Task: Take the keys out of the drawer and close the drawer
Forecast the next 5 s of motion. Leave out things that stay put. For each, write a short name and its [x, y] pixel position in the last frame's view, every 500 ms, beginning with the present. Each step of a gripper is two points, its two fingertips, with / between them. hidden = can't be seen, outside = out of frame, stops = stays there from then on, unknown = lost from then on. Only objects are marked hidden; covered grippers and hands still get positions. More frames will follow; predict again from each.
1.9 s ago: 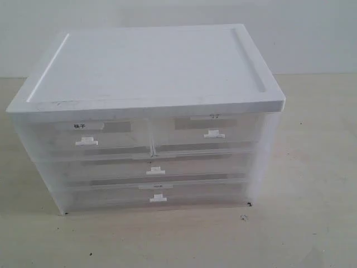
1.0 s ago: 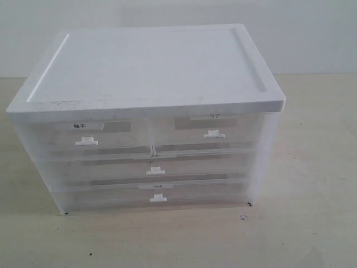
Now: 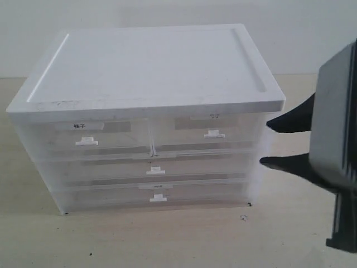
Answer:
robot's right gripper: [265, 161]/[270, 126] [234, 163]/[235, 131] [225, 153]/[227, 123] [214, 151]/[215, 123] [213, 148]/[215, 120] [211, 157]/[212, 130] [211, 140]/[211, 129] [210, 138]/[210, 138] [225, 165]/[225, 164] [220, 158]/[222, 123] [213, 157]/[212, 133]

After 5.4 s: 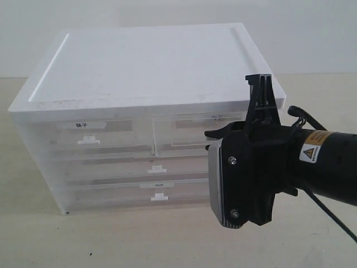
small clear plastic drawer: [209, 133] [219, 145] [222, 148] [221, 148] [220, 147] [222, 151] [225, 162] [235, 169] [235, 169] [235, 169] [235, 164]
bunch of keys with blue fob: hidden [204, 111] [205, 112] [205, 113] [205, 113] [206, 117] [208, 129] [211, 135] [211, 135] [211, 135] [210, 131]
robot's right gripper: [211, 146]/[211, 137] [219, 163]/[219, 162] [223, 206]/[223, 205] [258, 92]/[259, 91] [245, 155]/[250, 114] [238, 169]/[239, 133] [237, 183]/[237, 179] [261, 209]/[257, 194] [238, 149]/[254, 110] [209, 146]/[233, 126] [192, 152]/[213, 136]

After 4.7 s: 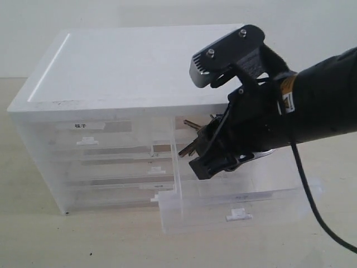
small clear plastic drawer: [235, 169] [235, 161] [235, 161] [237, 164] [237, 164] [235, 165] [232, 171] [240, 173] stops
bunch of keys with blue fob: [211, 135] [210, 128] [210, 128] [211, 131] [211, 131] [210, 132] [210, 143] [218, 151] stops
robot's right gripper: [199, 149]/[223, 131] [205, 151]/[207, 149] [236, 167]/[237, 166] [228, 186]/[228, 182] [225, 232]/[225, 231] [256, 214]/[254, 173] [270, 238]/[269, 233] [276, 216]/[271, 197] [259, 202]/[257, 185] [262, 225]/[257, 173] [220, 140]/[246, 103]

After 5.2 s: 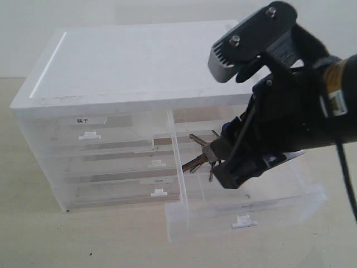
small clear plastic drawer: [239, 173] [245, 180] [245, 180] [245, 180] [245, 180] [245, 180] [245, 180] [245, 180] [237, 174] [228, 162] [216, 143]
bunch of keys with blue fob: [218, 151] [221, 155] [230, 165] [236, 146] [222, 118] [191, 134] [158, 182] [125, 229] stops
robot's right gripper: [216, 148]/[244, 122] [199, 149]/[228, 134] [214, 141]/[216, 140] [224, 120]/[225, 119] [223, 52]/[225, 51] [140, 66]/[142, 65] [123, 96]/[123, 95] [168, 120]/[170, 118] [230, 260]/[230, 259] [233, 206]/[233, 205] [238, 159]/[238, 159]

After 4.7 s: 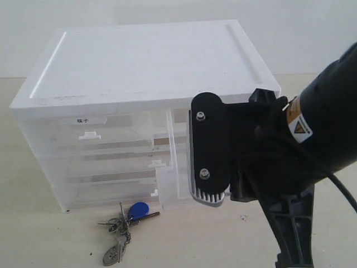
small clear plastic drawer: [223, 154] [212, 136] [208, 128] [208, 126] [208, 125] [211, 119] stops
robot's right gripper: [236, 195]/[236, 195] [230, 139]/[230, 139] [231, 124]/[231, 123] [228, 113]/[228, 113] [222, 131]/[222, 131] [213, 142]/[213, 142] [115, 230]/[115, 230] [100, 139]/[101, 139] outside outside outside

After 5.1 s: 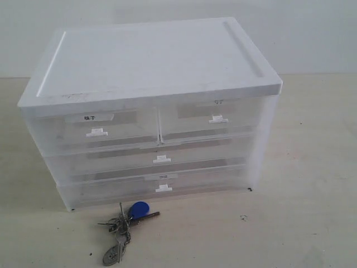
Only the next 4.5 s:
small clear plastic drawer: [211, 119] [211, 119] [210, 120] [204, 122] [194, 125] [184, 128] stops
white-topped plastic drawer cabinet: [150, 107] [150, 107] [149, 108] [145, 109] [137, 110] [130, 111] stops
robot's right gripper: outside [311, 52]/[311, 52] [278, 88]/[278, 88] [275, 101]/[275, 101] [264, 108]/[264, 108] [256, 102]/[256, 102] [315, 20]/[315, 20] outside stops

